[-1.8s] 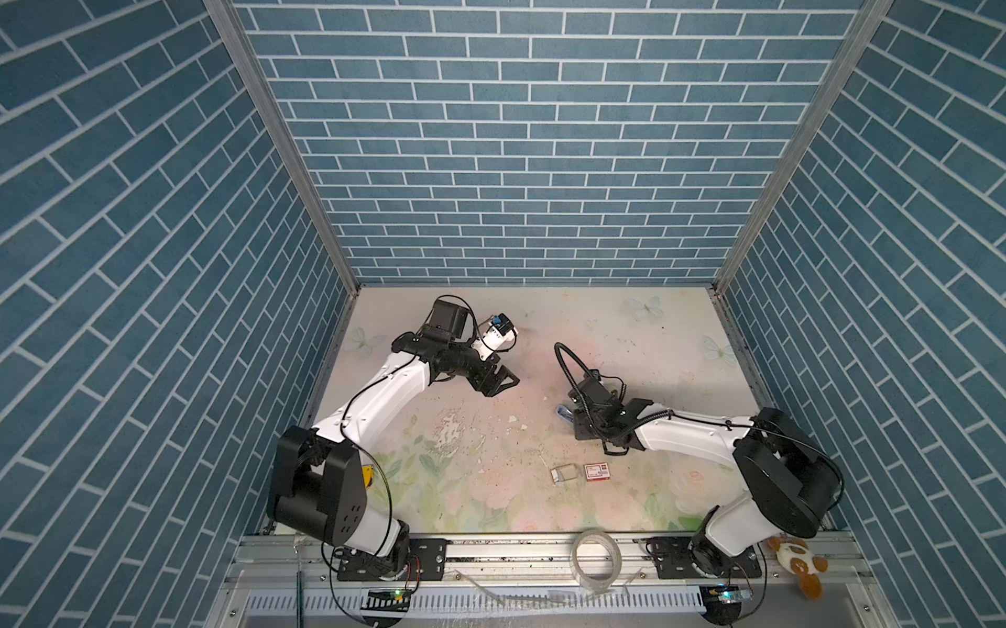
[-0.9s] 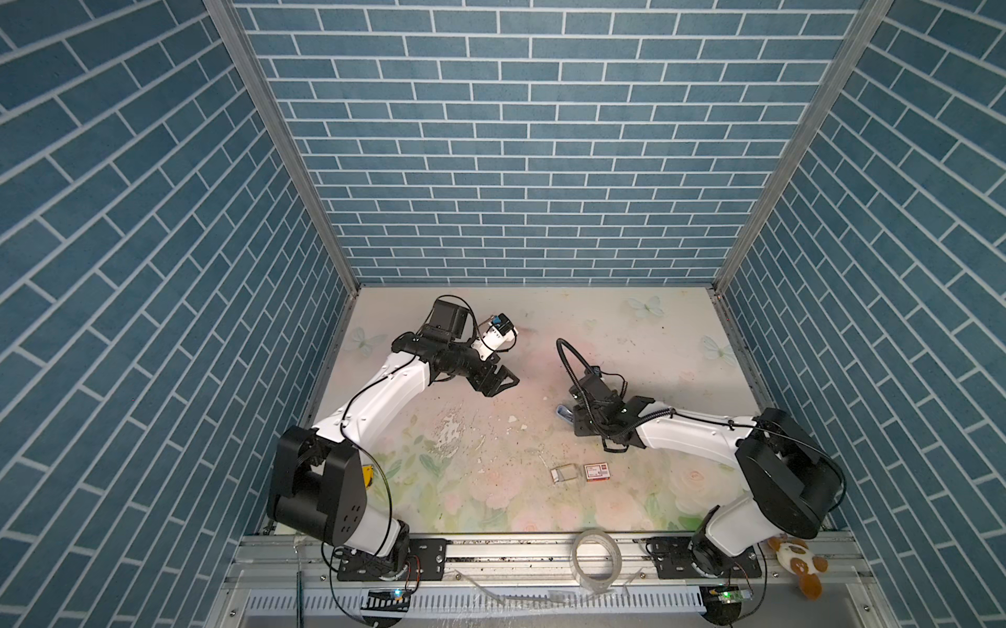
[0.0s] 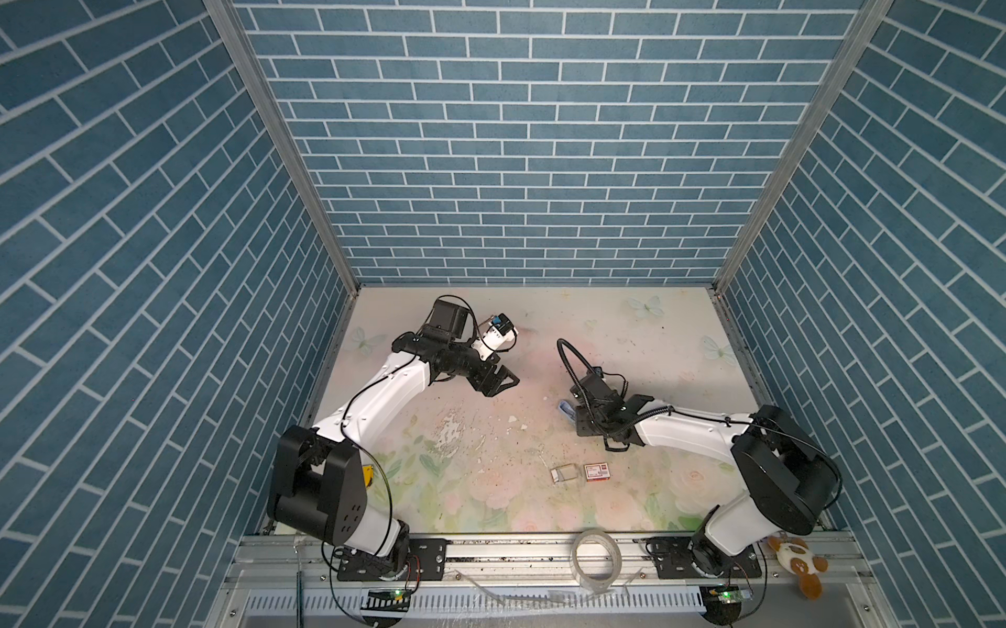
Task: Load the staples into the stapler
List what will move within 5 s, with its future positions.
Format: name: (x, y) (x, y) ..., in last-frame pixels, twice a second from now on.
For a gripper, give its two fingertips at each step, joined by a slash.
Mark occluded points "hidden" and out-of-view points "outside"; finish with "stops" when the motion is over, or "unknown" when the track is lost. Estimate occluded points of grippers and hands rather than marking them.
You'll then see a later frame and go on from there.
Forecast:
robot's right gripper: (583, 418)/(593, 417) (583, 414)/(594, 414) (569, 426)/(579, 424) (561, 464)/(568, 462) (563, 470)/(571, 468) (558, 475)/(567, 472) (554, 477)/(563, 474) (547, 480)/(557, 476) (550, 476)/(558, 473) stops

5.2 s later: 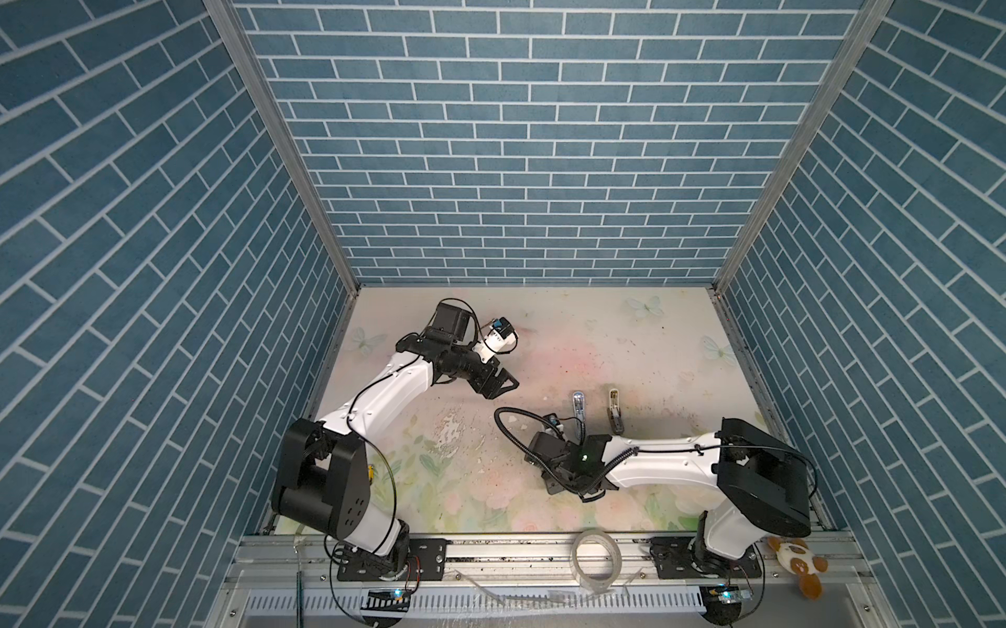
robot's left gripper: (499, 365)/(517, 385) (495, 362)/(515, 381) (464, 355)/(488, 366) (472, 384)/(492, 391) (495, 406)/(511, 425) (506, 411)/(521, 431) (505, 405)/(521, 425) (476, 373)/(495, 389) (478, 360)/(498, 375) stops
robot's right gripper: (555, 469)/(559, 468) (558, 468)/(561, 466) (554, 461)/(558, 460) (537, 447)/(541, 447) (542, 443)/(545, 443) (547, 443)/(550, 443) (550, 439)/(553, 438) (564, 416)/(568, 416) (605, 412)/(608, 412) (617, 414)/(621, 415) (618, 415)/(622, 415)

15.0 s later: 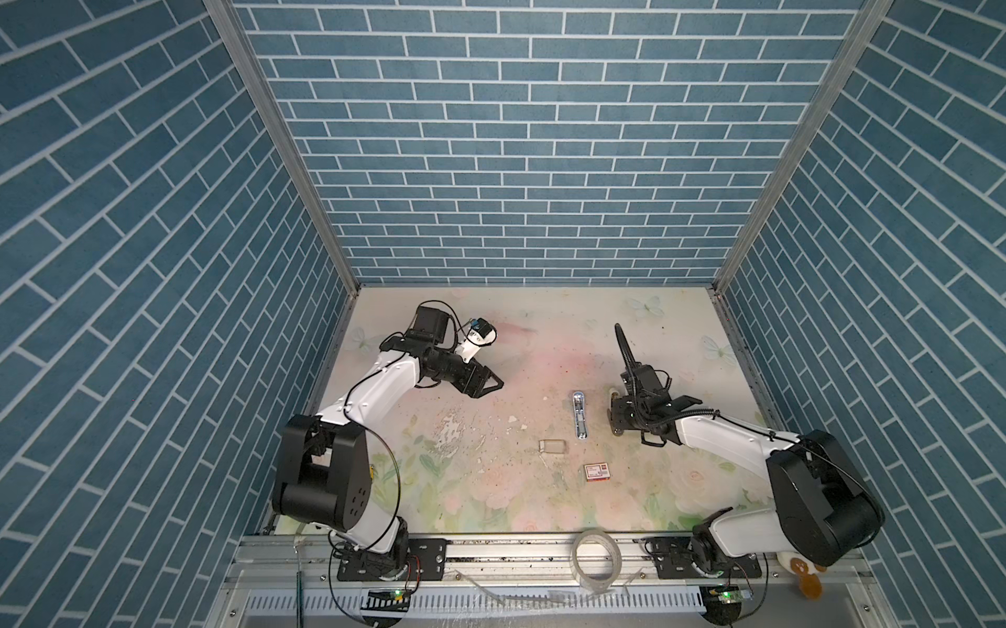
blue stapler: (578, 413) (578, 413) (578, 413) (578, 413) (576, 411) (570, 410) (554, 409) (538, 408) stops
robot's left gripper: (484, 371)/(501, 385) (484, 370)/(501, 385) (481, 364)/(498, 385) (479, 366)/(494, 387) (479, 370)/(494, 391) (475, 373)/(491, 393) (462, 370)/(479, 388) (461, 370)/(477, 388) (473, 369)/(487, 388) (479, 360)/(495, 376) (479, 365)/(494, 381)
robot's right gripper: (616, 412)/(626, 413) (615, 415)/(626, 415) (583, 420)/(596, 417) (575, 424)/(588, 422) (574, 426)/(586, 423) (570, 419)/(575, 417) (548, 417)/(553, 414) (532, 417)/(543, 409) (546, 416)/(555, 416) stops

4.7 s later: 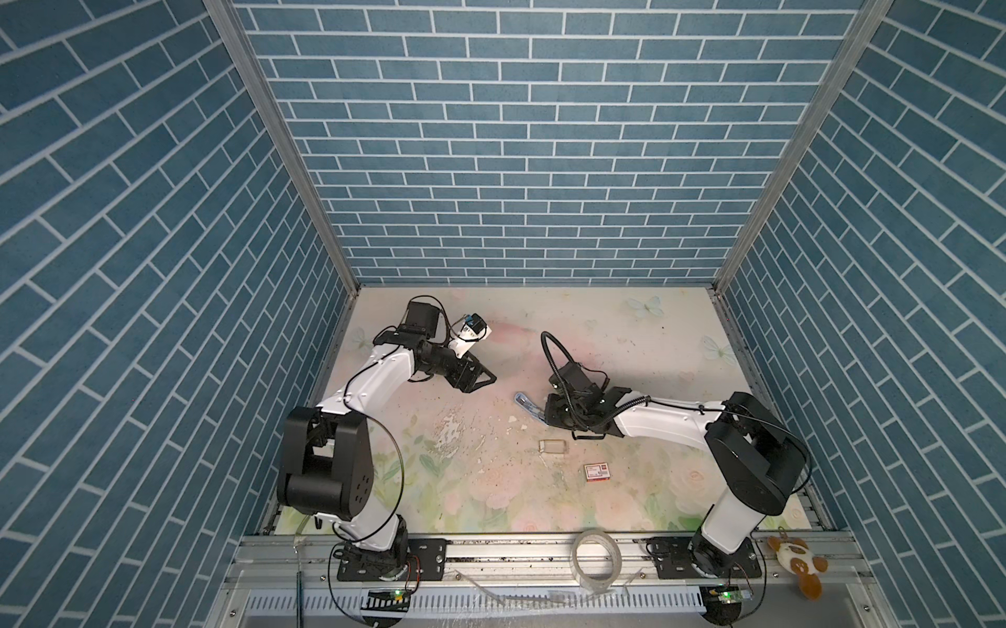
robot's left gripper: (479, 363)/(495, 379) (479, 364)/(495, 381) (479, 368)/(493, 387) (485, 387)/(494, 409) (501, 408)/(504, 422) (505, 410)/(507, 417) (507, 411)/(509, 416) (514, 406)/(516, 411) (523, 404)/(525, 411) (532, 398)/(534, 405) (532, 402)/(535, 408)

